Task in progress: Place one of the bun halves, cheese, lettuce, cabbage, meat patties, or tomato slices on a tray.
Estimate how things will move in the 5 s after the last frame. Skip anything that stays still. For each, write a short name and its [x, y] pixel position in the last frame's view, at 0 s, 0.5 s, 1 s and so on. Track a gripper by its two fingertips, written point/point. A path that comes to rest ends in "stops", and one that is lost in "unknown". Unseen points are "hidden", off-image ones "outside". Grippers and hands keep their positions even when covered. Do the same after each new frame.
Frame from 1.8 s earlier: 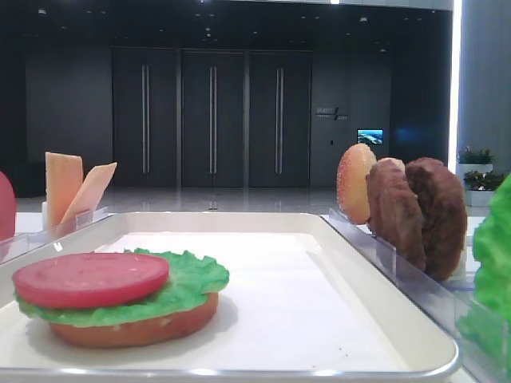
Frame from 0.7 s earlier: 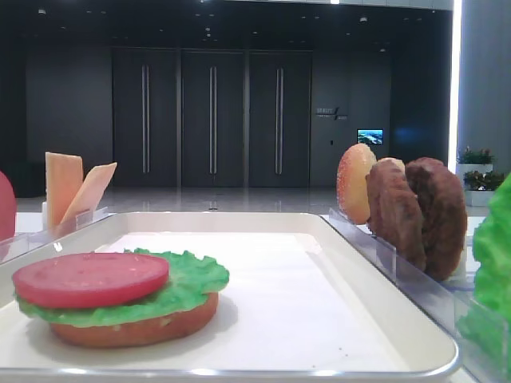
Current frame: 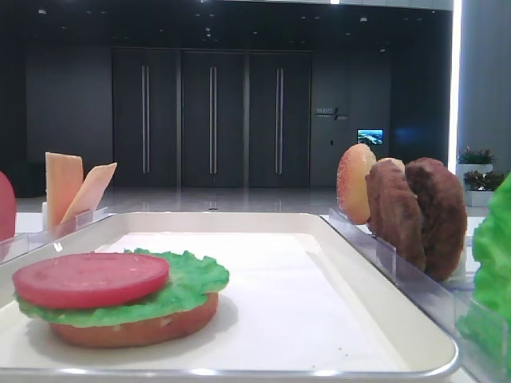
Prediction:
black robot gripper: outside outside outside outside [378, 90]/[443, 106] [355, 135]/[420, 151] [347, 152]/[413, 169] [352, 151]/[419, 168] [348, 156]/[416, 172] [344, 163]/[412, 177] [354, 174]/[416, 181]

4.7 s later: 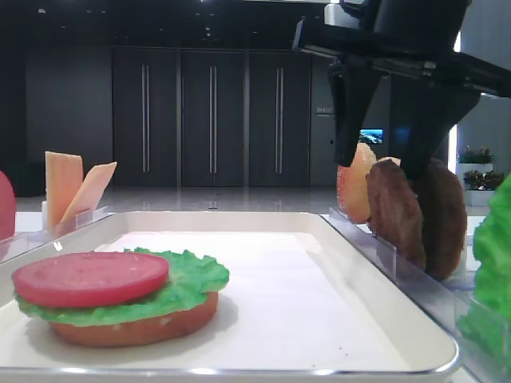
brown meat patty: [397, 217] [400, 218] [403, 220] [396, 160] [382, 61] hidden hidden [110, 16] [106, 76] [100, 170] [104, 204]
black robot gripper: [343, 165]/[411, 179] [360, 179]/[419, 183] [378, 194]/[427, 187] [376, 137]/[422, 127] [362, 34]/[409, 26] outside outside [128, 0]/[153, 20] [123, 53]/[151, 75] [116, 135]/[148, 161] [117, 166]/[151, 193]

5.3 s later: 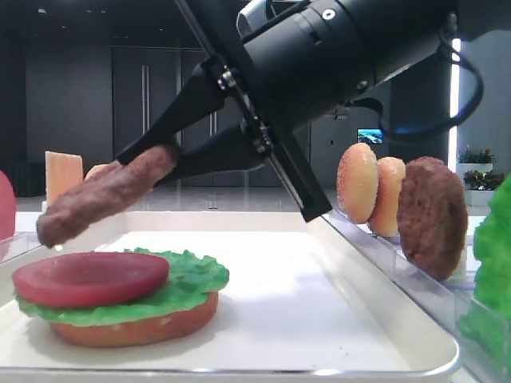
brown meat patty: [107, 195] [80, 227] [63, 239] [76, 211] [89, 209] [90, 208] [89, 213] [88, 221] [96, 231] [107, 250] [116, 260]
black robot gripper: [119, 159]/[150, 186] [92, 188]/[125, 214] [79, 197]/[113, 226] [90, 174]/[122, 203] [101, 174]/[134, 201] [102, 174]/[133, 201] [101, 178]/[133, 205] [101, 186]/[134, 211] [104, 191]/[144, 230] [106, 196]/[172, 259] [125, 181]/[207, 244]

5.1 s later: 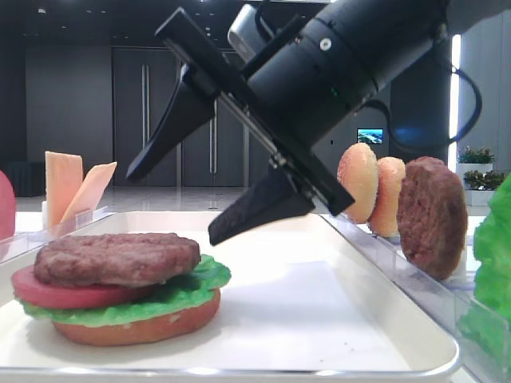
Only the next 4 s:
black robot gripper: [130, 176]/[212, 238] [177, 110]/[253, 158] [363, 111]/[427, 128] outside outside outside outside outside outside

